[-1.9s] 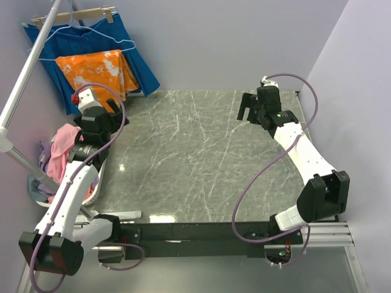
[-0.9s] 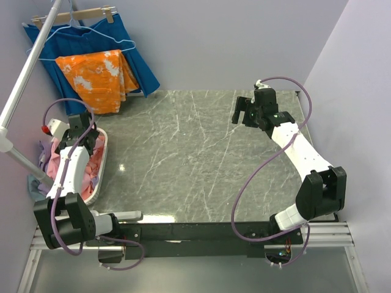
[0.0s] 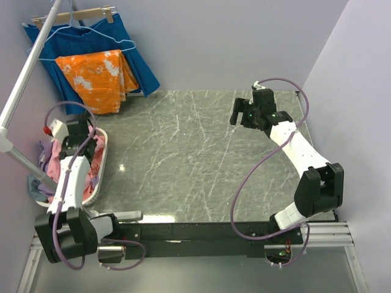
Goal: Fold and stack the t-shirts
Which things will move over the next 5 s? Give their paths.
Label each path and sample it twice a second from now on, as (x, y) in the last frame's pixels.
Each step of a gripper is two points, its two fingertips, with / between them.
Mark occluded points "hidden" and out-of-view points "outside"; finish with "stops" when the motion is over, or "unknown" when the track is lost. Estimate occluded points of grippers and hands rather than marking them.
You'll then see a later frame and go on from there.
pink t-shirt: (70, 154) (132, 125) (205, 137) (209, 145) (209, 145) (209, 145) (209, 145) (208, 141) (217, 132) (233, 143) (249, 116)
robot's left gripper: (87, 145)/(87, 145) (127, 76)/(127, 76) (202, 114)/(203, 114) (181, 138)/(196, 136) (167, 158)/(183, 152) (144, 156)/(159, 145) (145, 157)/(159, 146) (145, 156)/(160, 145) (143, 150)/(158, 139) (146, 151)/(161, 141) (147, 150)/(162, 140)
robot's right gripper: (231, 120)/(250, 123) (232, 120)/(250, 123) (246, 106)/(267, 111) (239, 118)/(259, 122) (198, 142)/(216, 139) (191, 161)/(209, 153) (190, 159)/(205, 150) (207, 124)/(207, 124) (223, 87)/(223, 87) (247, 103)/(247, 103) (257, 73)/(257, 73)

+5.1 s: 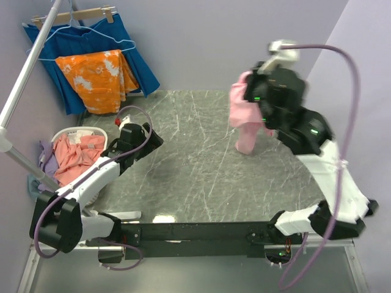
pink t-shirt: (251, 111) (201, 163) (201, 164) (201, 164) (201, 164) (201, 163) (208, 161) (229, 167) (231, 168) (225, 167) (206, 160)
robot's left gripper: (146, 150)/(162, 140) (132, 147)/(147, 134) (138, 149)/(153, 137) (143, 151)/(158, 140) (143, 153)/(159, 142) (143, 155)/(159, 144) (144, 154)/(160, 144) (177, 131)/(193, 125) (213, 140)/(229, 143) (219, 138)/(219, 138) (155, 142)/(155, 142)
robot's right gripper: (242, 77)/(242, 77) (186, 173)/(197, 166) (224, 143)/(239, 144) (222, 146)/(232, 147) (217, 153)/(226, 154) (221, 151)/(221, 151) (243, 125)/(243, 125) (278, 139)/(278, 139) (272, 155)/(272, 155) (268, 153)/(268, 153) (266, 145)/(266, 145)

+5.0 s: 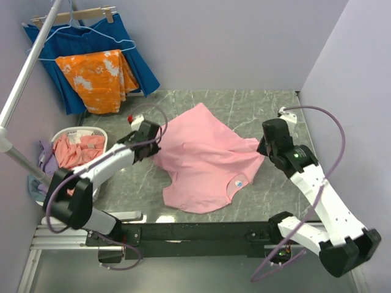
pink t-shirt: (205, 160) (197, 161) (193, 161) (193, 161) (193, 161) (193, 162) (194, 167) (194, 169) stops
robot's left gripper: (153, 149)/(153, 149) (139, 164)/(157, 154) (175, 121)/(192, 116) (181, 113)/(198, 110) (184, 111)/(193, 111) (183, 115)/(183, 115) (151, 136)/(151, 136) (135, 162)/(137, 161) (136, 152)/(154, 144) (146, 160)/(163, 155) (152, 164)/(163, 162)
robot's right gripper: (264, 144)/(264, 144) (258, 148)/(258, 148) (254, 145)/(254, 145) (248, 145)/(248, 145) (246, 145)/(246, 145) (248, 145)/(248, 145) (247, 134)/(247, 134) (243, 127)/(243, 127) (243, 137)/(243, 137) stops

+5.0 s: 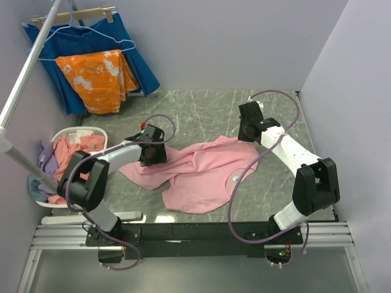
pink t-shirt: (194, 171) (196, 172) (201, 173) (201, 173) (201, 173) (201, 173) (198, 145) (200, 155) (203, 167) (205, 154) (213, 144)
robot's left gripper: (151, 164)/(164, 161) (157, 161)/(158, 161) (153, 152)/(159, 151) (156, 158)/(161, 157) (157, 155)/(159, 154) (157, 153)/(157, 153) (131, 105)/(131, 105) (115, 120)/(115, 120) (149, 112)/(149, 111) (147, 116)/(154, 114) (140, 131)/(159, 126)
robot's right gripper: (244, 138)/(244, 138) (247, 136)/(247, 136) (248, 136)/(248, 136) (248, 136)/(248, 136) (248, 136)/(248, 136) (249, 137)/(249, 137) (269, 113)/(269, 113) (317, 106)/(317, 106) (267, 95)/(267, 95) (251, 94)/(251, 94) (253, 113)/(272, 118)

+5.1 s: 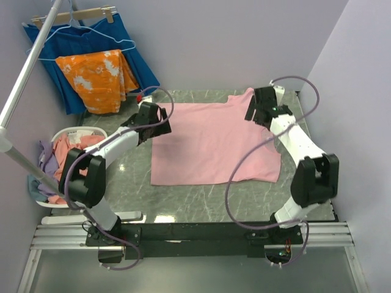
pink t-shirt: (216, 141) (214, 142) (206, 150) (197, 155) (197, 155) (197, 155) (194, 153) (185, 143) stops
robot's left gripper: (149, 133)/(167, 129) (160, 151)/(177, 146) (150, 166)/(168, 158) (137, 169)/(155, 161) (139, 155)/(158, 147) (139, 155)/(159, 148) stops
robot's right gripper: (252, 118)/(272, 124) (243, 153)/(262, 157) (223, 175)/(242, 176) (218, 176)/(238, 175) (231, 191)/(250, 196) (231, 187)/(246, 197) (235, 178)/(235, 178) (208, 129)/(209, 130) (226, 119)/(243, 124) (214, 135)/(221, 139) (208, 135)/(215, 140)

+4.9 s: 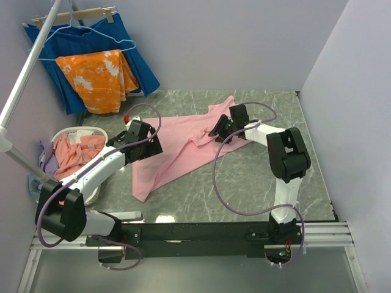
pink t-shirt: (185, 142) (185, 142) (186, 144) (191, 150) (196, 157) (199, 161) stops
robot's left gripper: (139, 157)/(159, 150) (139, 157)/(159, 151) (139, 159)/(159, 152) (139, 159)/(159, 153) (142, 157)/(162, 151) (145, 158)/(165, 153) (143, 133)/(161, 125) (129, 126)/(144, 117) (132, 121)/(146, 112) (137, 123)/(151, 114) (139, 125)/(152, 117)
robot's right gripper: (208, 135)/(215, 140) (206, 136)/(213, 140) (209, 137)/(210, 137) (211, 138)/(211, 138) (225, 182)/(225, 182) (236, 187)/(254, 198) (243, 115)/(259, 126) (239, 102)/(253, 110) (236, 95)/(248, 103) (231, 98)/(241, 107) (230, 102)/(233, 106)

